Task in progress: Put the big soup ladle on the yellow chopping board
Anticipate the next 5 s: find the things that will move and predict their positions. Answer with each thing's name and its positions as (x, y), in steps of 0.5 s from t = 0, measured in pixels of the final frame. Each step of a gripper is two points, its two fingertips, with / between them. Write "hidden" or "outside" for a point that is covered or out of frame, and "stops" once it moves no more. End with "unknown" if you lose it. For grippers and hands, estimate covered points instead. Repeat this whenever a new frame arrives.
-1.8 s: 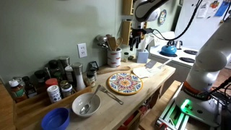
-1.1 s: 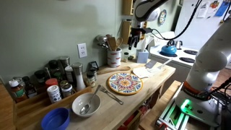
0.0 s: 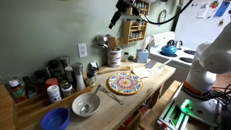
gripper: (113, 25)/(110, 28) (113, 25)/(110, 28) (113, 25)/(110, 28) (113, 25)/(110, 28) (113, 25)/(110, 28) (110, 27)/(108, 31) (111, 25)/(109, 32) (111, 24)/(109, 33) (108, 23)/(106, 35) (102, 26)/(100, 38) (103, 26)/(101, 38)

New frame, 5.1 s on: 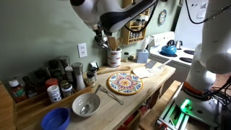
gripper: (103, 28)/(101, 39) (105, 32)/(102, 44) (105, 32)/(100, 42) (102, 33)/(97, 43) (101, 31)/(97, 41) (102, 31)/(98, 40) (102, 30)/(98, 39) (103, 29)/(99, 37) (104, 30)/(102, 34) (104, 29)/(104, 31) (105, 25)/(104, 27)

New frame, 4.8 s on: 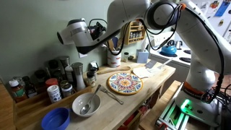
steel soup ladle with wooden handle: (108, 44) (108, 41) (108, 37) (108, 32) (107, 27) (105, 24) (103, 21) (104, 19) (105, 17) (106, 21) (107, 25)
gripper: (105, 27)/(104, 28) (105, 23)/(105, 24) (106, 16)/(105, 17) (106, 10)/(106, 11) (106, 2)/(106, 4) outside outside outside outside outside outside

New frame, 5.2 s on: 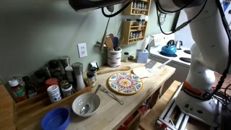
steel soup ladle with wooden handle: (107, 26) (112, 36) (117, 45) (120, 51) (121, 55) (123, 58) (124, 64) (125, 71) (126, 76) (124, 78) (122, 79)
gripper: outside (113, 11)/(113, 12) (122, 25)/(122, 25) (130, 34)/(130, 34) (130, 34)/(130, 34) (131, 39)/(131, 40) (131, 52)/(131, 53) (134, 60)/(133, 60) (132, 63)/(132, 63) (131, 64)/(130, 64) (128, 66)/(127, 66)

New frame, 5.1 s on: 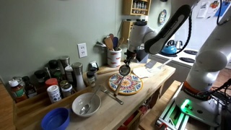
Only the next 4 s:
steel soup ladle with wooden handle: (122, 79) (124, 80) (125, 83) stops
gripper: (127, 66)/(127, 66) (128, 66)/(128, 66) (128, 68)/(128, 69) (130, 66)/(126, 70) (130, 65)/(125, 70) (127, 67)/(121, 72) (130, 57)/(124, 62) (133, 46)/(128, 51) (136, 46)/(133, 49)

